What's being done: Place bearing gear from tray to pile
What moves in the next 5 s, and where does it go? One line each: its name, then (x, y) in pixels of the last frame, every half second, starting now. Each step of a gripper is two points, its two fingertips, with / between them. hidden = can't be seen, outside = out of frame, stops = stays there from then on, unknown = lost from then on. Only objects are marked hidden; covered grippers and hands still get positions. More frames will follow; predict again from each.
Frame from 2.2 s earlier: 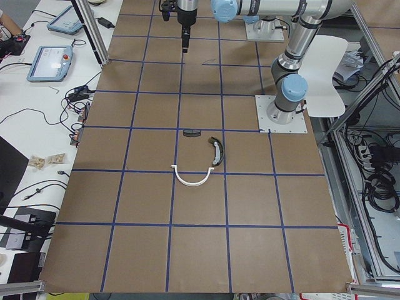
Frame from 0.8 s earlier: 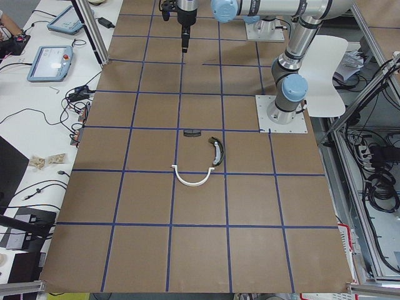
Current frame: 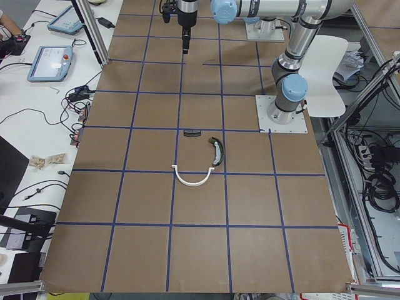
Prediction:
robot's left gripper: (185, 54)/(186, 41) (186, 53)/(187, 40) (185, 53)/(185, 40) (184, 54)/(184, 40) (184, 54)/(185, 41) (184, 54)/(185, 41) (184, 54)/(185, 41) (184, 54)/(185, 41) (185, 55)/(185, 42) (185, 66)/(185, 53) (184, 71)/(185, 60)
robot's right gripper: outside outside outside outside (170, 23)/(172, 21) (180, 48)/(182, 46) (191, 61)/(192, 59) (194, 65)/(196, 62) (183, 57)/(189, 50) (174, 24)/(179, 18) outside

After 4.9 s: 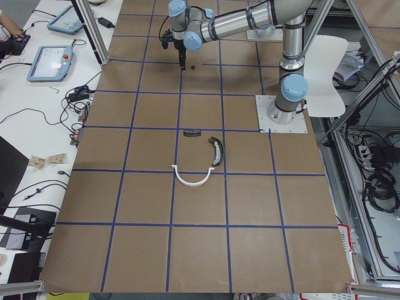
small black bearing gear: (193, 67) (193, 67) (193, 67) (193, 67) (191, 71) (184, 87) (177, 102) (178, 118) (183, 134) (185, 143) (186, 144)
robot's left gripper: (184, 70)/(184, 59) (188, 71)/(188, 62) (191, 73)/(192, 63) (193, 72)/(193, 65) (192, 70)/(192, 67) (181, 78)/(181, 75) (175, 95)/(175, 92) (180, 129)/(180, 125) (186, 143)/(186, 139) (186, 146)/(186, 140) (180, 135)/(181, 121)

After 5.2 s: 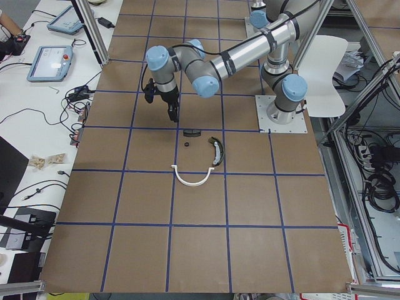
small black bearing gear: hidden hidden (184, 56) (187, 60) (190, 65) (193, 70) stops
robot's left gripper: (177, 119)/(177, 105) (176, 75)/(175, 62) (185, 58)/(184, 47) (185, 54)/(185, 42) (185, 54)/(184, 40) (185, 54)/(184, 41) (185, 58)/(184, 45) (188, 68)/(188, 57) (188, 74)/(187, 64) (192, 75)/(191, 65) (195, 75)/(194, 66)
robot's right gripper: (181, 0)/outside (177, 24)/(179, 22) (184, 45)/(186, 44) (189, 59)/(191, 58) (191, 66)/(193, 65) (184, 63)/(193, 58) (177, 40)/(185, 36) (182, 14)/(188, 9) outside outside outside

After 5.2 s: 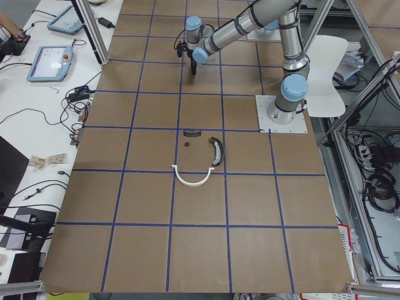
small black bearing gear: (193, 70) (192, 70) (186, 76) (179, 84) (179, 118) (182, 143) (183, 148) stops
robot's left gripper: (194, 76)/(194, 68) (192, 73)/(192, 70) (186, 66)/(186, 62) (179, 79)/(179, 75) (180, 120)/(180, 115) (184, 145)/(184, 140) (185, 148)/(185, 143) (184, 150)/(184, 144) (183, 153)/(184, 139) (181, 136)/(182, 121) (174, 90)/(173, 76)

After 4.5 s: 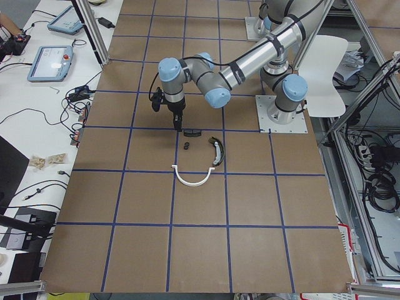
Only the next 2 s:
robot's left gripper: (180, 134)/(181, 119) (174, 87)/(173, 73) (177, 51)/(176, 39) (180, 46)/(181, 34) (184, 47)/(186, 34)

